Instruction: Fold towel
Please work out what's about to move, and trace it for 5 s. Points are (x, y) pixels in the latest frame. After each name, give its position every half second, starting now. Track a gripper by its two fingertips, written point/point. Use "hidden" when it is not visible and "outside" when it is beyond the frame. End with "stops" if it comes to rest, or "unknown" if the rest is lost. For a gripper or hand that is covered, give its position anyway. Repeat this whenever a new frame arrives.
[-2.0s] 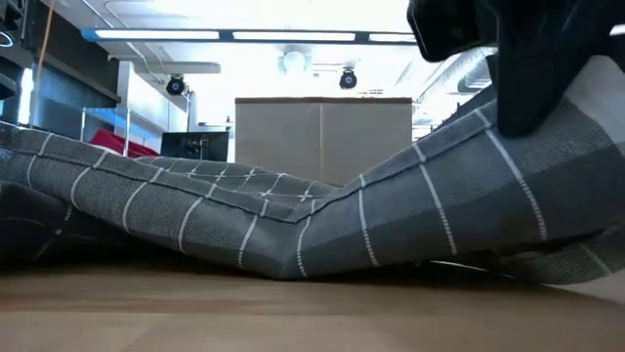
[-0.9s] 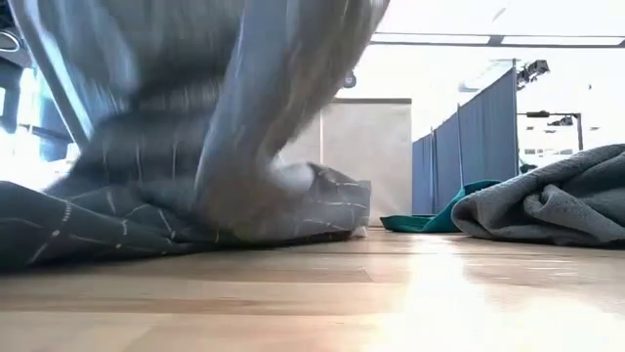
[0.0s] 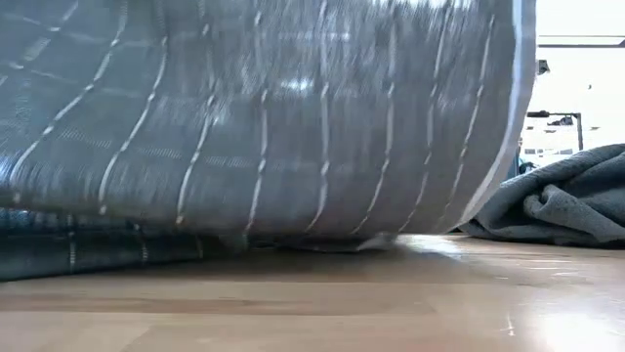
gray checked towel: (252, 122) (268, 125) (316, 140) (321, 147) (314, 160) (312, 176) (309, 166) (303, 136) (311, 131) (312, 170) (312, 176)

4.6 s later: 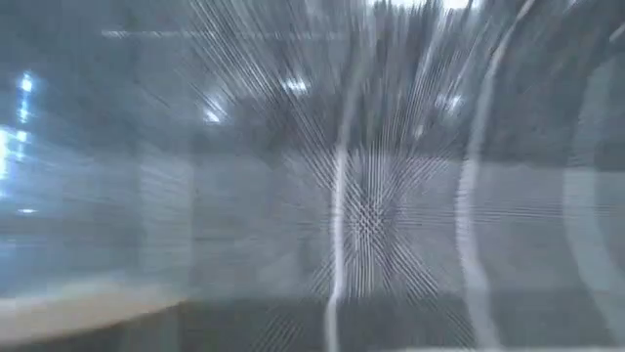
gray checked towel: (312, 176) (312, 176) (312, 176) (307, 182) (288, 193) (277, 197) (282, 199) (278, 191) (289, 193) (296, 220) (297, 262)
robot's right gripper: outside outside outside outside outside outside (435, 2)/(435, 2) (476, 77)/(476, 77) (544, 76)/(544, 76) outside outside

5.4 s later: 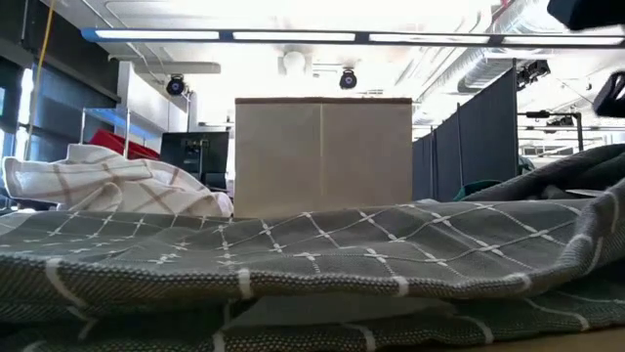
robot's left gripper: outside outside outside outside outside outside outside (124, 32)/(124, 32) (145, 112)/(143, 109) (152, 120)/(150, 116) (149, 120)/(147, 117)
robot's right gripper: outside (596, 56)/(567, 87) outside (528, 88)/(528, 88) (413, 235)/(413, 235) (443, 236)/(443, 236) (413, 107)/(413, 107) (411, 93)/(411, 93) (424, 147)/(422, 152) (419, 196)/(415, 200) (432, 238)/(426, 235)

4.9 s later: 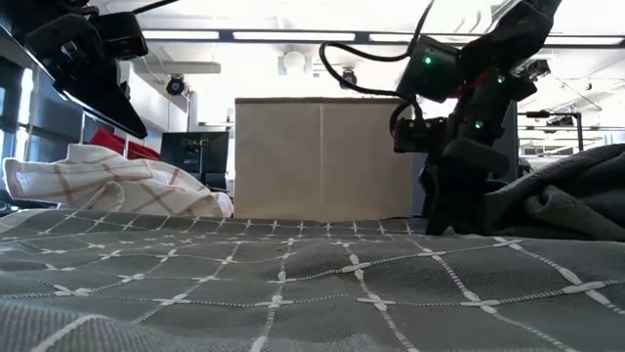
gray checked towel: (308, 286) (308, 286) (308, 286) (308, 286) (308, 286) (304, 269) (299, 245) (303, 232) (311, 225) (320, 217) (320, 236)
robot's left gripper: (150, 120)/(148, 117) (141, 128)/(137, 126) (115, 187)/(107, 189) (101, 208)/(94, 210) (90, 220)/(87, 221) (97, 177)/(97, 177) (84, 148)/(84, 148) (3, 84)/(2, 83) outside outside outside
robot's right gripper: (430, 234)/(424, 232) (446, 243)/(446, 243) (445, 243)/(445, 243) (444, 243)/(444, 243) (443, 243)/(443, 243) (437, 206)/(437, 206) (453, 155)/(453, 155) (540, 83)/(540, 83) outside outside outside

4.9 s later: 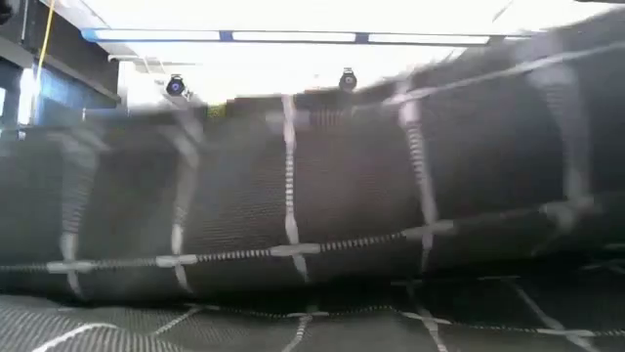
gray checked towel: (322, 217) (312, 287) (312, 287) (309, 266) (308, 261) (308, 261) (308, 261) (315, 258) (341, 228) (314, 193) (235, 198)
robot's left gripper: outside outside outside outside (11, 79)/(11, 79) (7, 13)/(6, 13) outside outside outside outside (16, 227)/(16, 227)
robot's right gripper: outside outside outside (528, 232)/(528, 232) (503, 132)/(503, 132) (543, 202)/(550, 202) (503, 229)/(538, 230) (525, 257)/(533, 257) (488, 165)/(491, 165) (312, 17)/(315, 20) (135, 69)/(139, 72)

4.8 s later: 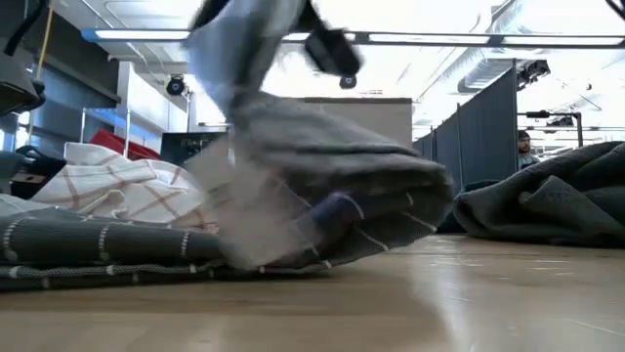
gray checked towel: (244, 196) (221, 203) (199, 210) (182, 217) (186, 226) (190, 235) (196, 237) (205, 240) (238, 240) (225, 240) (215, 249)
robot's left gripper: (13, 226)/(13, 226) (18, 227)/(18, 227) (13, 228)/(13, 228) outside (59, 152)/(59, 152) (48, 223)/(48, 223) (25, 148)/(25, 148) (47, 186)/(47, 186) (64, 188)/(64, 188) (65, 224)/(65, 224) (57, 236)/(57, 236)
robot's right gripper: (202, 54)/(205, 57) (73, 91)/(76, 94) (44, 56)/(91, 100) (180, 36)/(209, 59) (187, 158)/(188, 158) (239, 254)/(239, 254) (242, 109)/(242, 109) (351, 260)/(351, 260) (290, 126)/(290, 126) (279, 199)/(279, 199) (287, 211)/(287, 211)

